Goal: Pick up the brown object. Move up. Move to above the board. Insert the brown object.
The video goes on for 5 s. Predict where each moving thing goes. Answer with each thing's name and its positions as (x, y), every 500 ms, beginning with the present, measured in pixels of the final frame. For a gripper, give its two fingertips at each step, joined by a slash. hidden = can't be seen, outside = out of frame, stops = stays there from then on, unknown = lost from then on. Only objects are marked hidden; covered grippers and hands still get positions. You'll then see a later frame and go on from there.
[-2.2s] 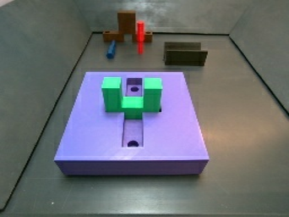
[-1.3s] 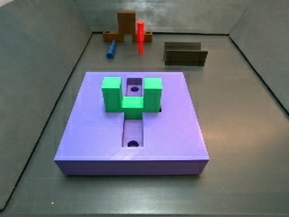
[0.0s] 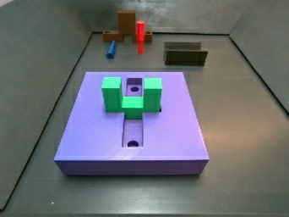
brown T-shaped block: (127, 29) (127, 29) (127, 29) (127, 29) (128, 29) (128, 28) (127, 28) (127, 27) (127, 27) (128, 20) hidden
gripper: (138, 0)/outside (138, 6)/(114, 5) (140, 11)/(116, 11) (141, 16)/(118, 15) (141, 18)/(117, 17) (139, 20)/(117, 19) (133, 22)/(122, 21) (131, 21)/(120, 20) (132, 21)/(121, 20) (134, 14)/(123, 14) outside

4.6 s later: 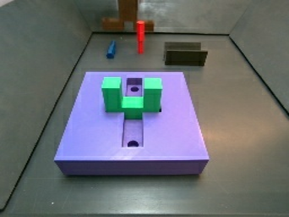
brown T-shaped block: (128, 16) hidden hidden hidden hidden hidden hidden hidden hidden (137, 16) (131, 26)
gripper: (133, 9)/(122, 9) outside outside outside outside outside outside outside outside outside outside

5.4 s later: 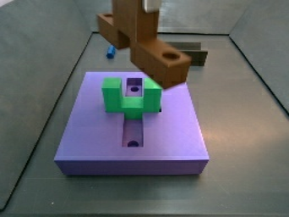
brown T-shaped block: (139, 36) (144, 54) (137, 60) (129, 65) (129, 76) (131, 87) (136, 99) (136, 102) stops
gripper: (144, 6)/outside (144, 32)/(139, 22) (145, 41)/(147, 31) (131, 48)/(134, 37) (131, 58)/(133, 47) (135, 71)/(136, 60) (136, 82)/(136, 70) (137, 85)/(136, 73) (137, 86)/(138, 73) (139, 85)/(141, 73) (141, 84)/(140, 72)

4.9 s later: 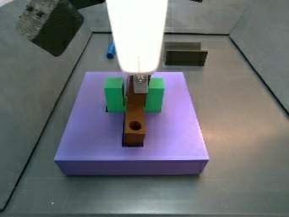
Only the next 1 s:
brown T-shaped block: (137, 101) (137, 104) (136, 107)
gripper: (140, 84)/(140, 72) (140, 88)/(139, 76) (139, 92)/(139, 80)

